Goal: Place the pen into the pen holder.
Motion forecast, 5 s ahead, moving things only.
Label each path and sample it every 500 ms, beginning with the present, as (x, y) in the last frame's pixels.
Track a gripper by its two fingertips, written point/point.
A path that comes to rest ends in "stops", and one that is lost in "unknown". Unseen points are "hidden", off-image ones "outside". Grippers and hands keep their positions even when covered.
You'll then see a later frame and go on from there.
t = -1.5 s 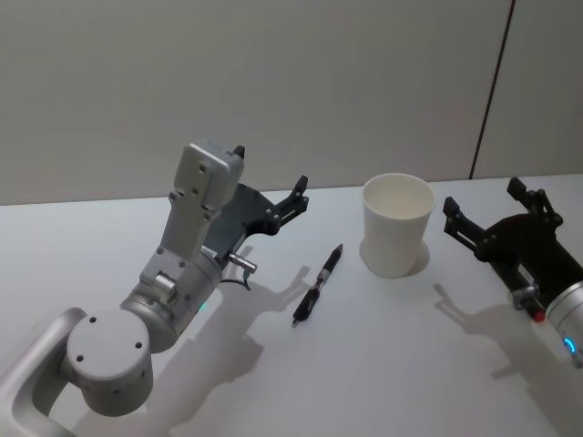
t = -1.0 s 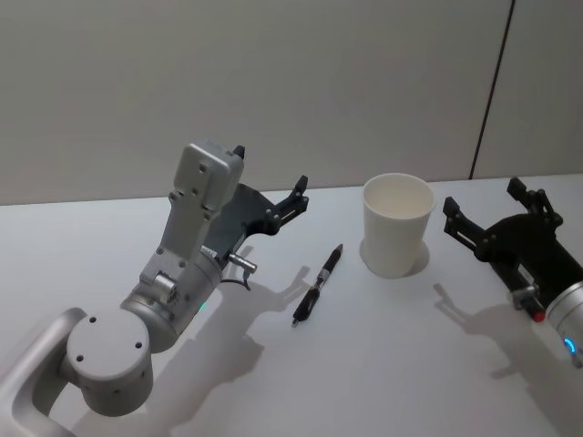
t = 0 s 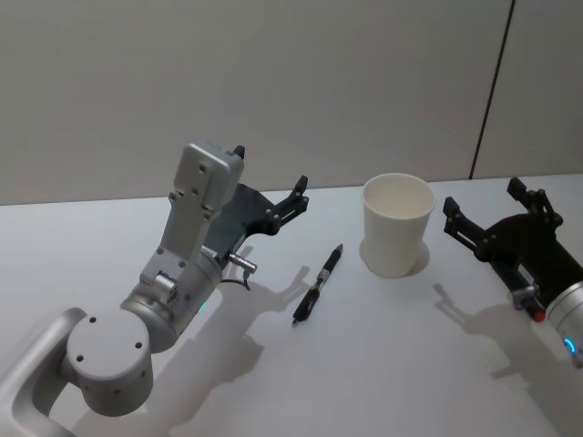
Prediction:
robot's right gripper: (448, 202)/(510, 183) (448, 202)/(510, 183) (448, 202)/(510, 183) (448, 202)/(510, 183) (448, 202)/(510, 183) (455, 205)/(514, 187) (482, 202)/(539, 184) (487, 209)/(541, 195) (470, 224)/(522, 212) (469, 238)/(520, 226) (462, 249)/(512, 238)

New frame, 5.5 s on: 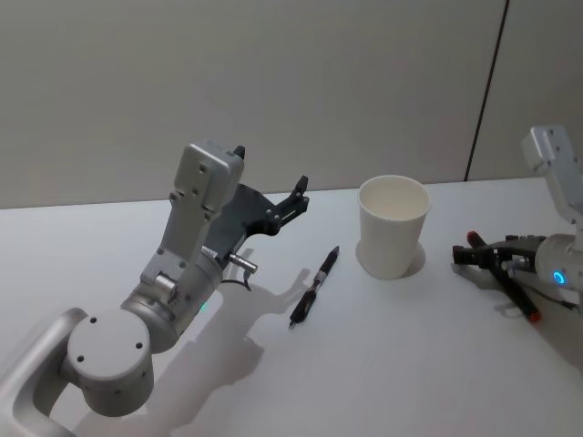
black marker with red ends: (503, 277) (503, 277) (503, 277) (508, 278) (513, 280) (522, 288) (528, 287) (533, 266) (538, 229) (554, 156) (558, 114)
black ballpoint pen: (314, 287) (314, 287) (314, 287) (318, 287) (322, 287) (331, 291) (333, 291) (324, 286) (322, 284) (327, 286) (329, 286)
robot's right gripper: (455, 255)/(505, 243) (454, 258)/(501, 247) (454, 256)/(497, 246) (456, 251)/(493, 242) (478, 255)/(498, 252) (500, 266)/(510, 265) (507, 268)/(517, 267) (509, 252)/(519, 251) (514, 195)/(524, 194) (532, 115)/(544, 114) (539, 68)/(551, 68)

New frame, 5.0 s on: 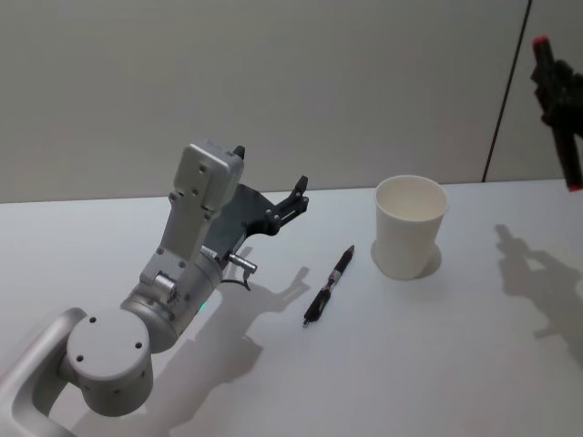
black marker with red ends: (558, 114) (499, 123) (461, 76) (447, 82) (424, 88) (407, 107) (405, 131) (407, 155) (409, 168) (412, 178) (401, 200)
robot's right gripper: (539, 68)/(551, 68) (486, 80)/(498, 79) (451, 31)/(463, 31) (439, 38)/(451, 38) (415, 45)/(427, 44) (392, 63)/(404, 61) (390, 89)/(402, 86) (390, 113)/(402, 110) (392, 128)/(404, 125) (394, 137)/(407, 134) (380, 141)/(420, 131)

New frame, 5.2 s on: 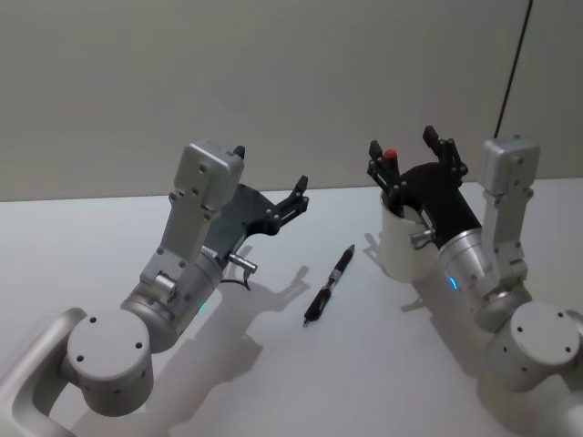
robot's left gripper: (242, 153)/(300, 183) (242, 153)/(300, 183) (242, 153)/(300, 183) (242, 153)/(300, 183) (242, 153)/(300, 183) (242, 153)/(300, 183) (242, 153)/(300, 183) (242, 154)/(301, 184) (257, 185)/(313, 218) (281, 226)/(335, 262) (294, 238)/(348, 274)
robot's right gripper: (375, 144)/(425, 130) (405, 113)/(467, 95) (474, 104)/(539, 84) (496, 105)/(560, 83) (487, 129)/(549, 104) (482, 189)/(539, 162) (483, 204)/(539, 177) (492, 157)/(552, 132) (503, 116)/(567, 94) (509, 103)/(573, 81) (510, 99)/(574, 78)

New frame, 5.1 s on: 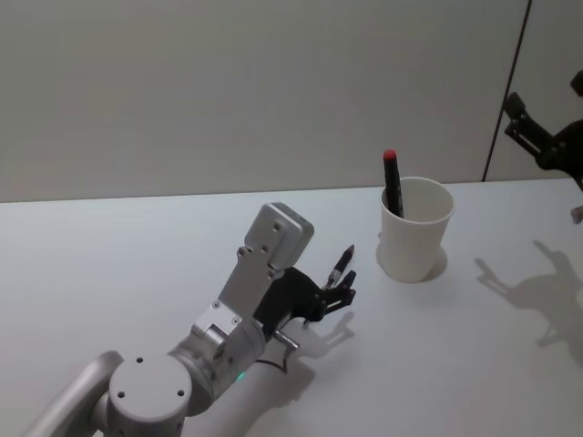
robot's left gripper: (295, 242)/(348, 278) (287, 267)/(338, 303) (281, 282)/(331, 317) (281, 286)/(330, 321) (281, 286)/(330, 321) (283, 262)/(336, 294) (288, 261)/(341, 292) (290, 269)/(343, 299) (290, 280)/(343, 309) (289, 285)/(343, 312) (289, 286)/(343, 313)

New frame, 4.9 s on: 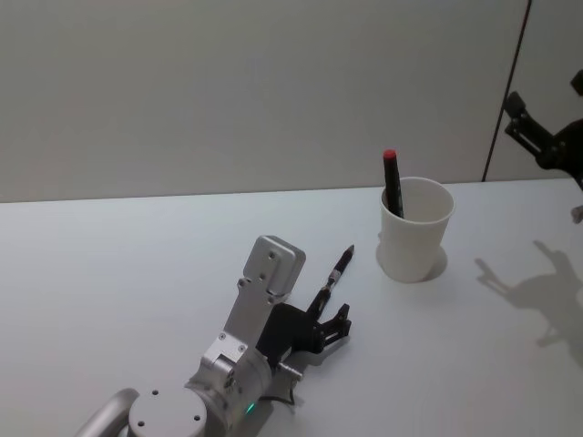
black ballpoint pen: (329, 286) (329, 286) (329, 286) (330, 286) (330, 286) (331, 286) (331, 286) (322, 282) (306, 275) (299, 272) (298, 271)
robot's left gripper: (289, 286)/(343, 313) (289, 288)/(343, 316) (290, 289)/(343, 317) (301, 295)/(332, 312) (310, 302)/(320, 307) (310, 302)/(320, 307) (310, 302)/(320, 307) (307, 300)/(316, 306) (270, 268)/(279, 273) (230, 230)/(240, 234) (199, 206)/(231, 217)

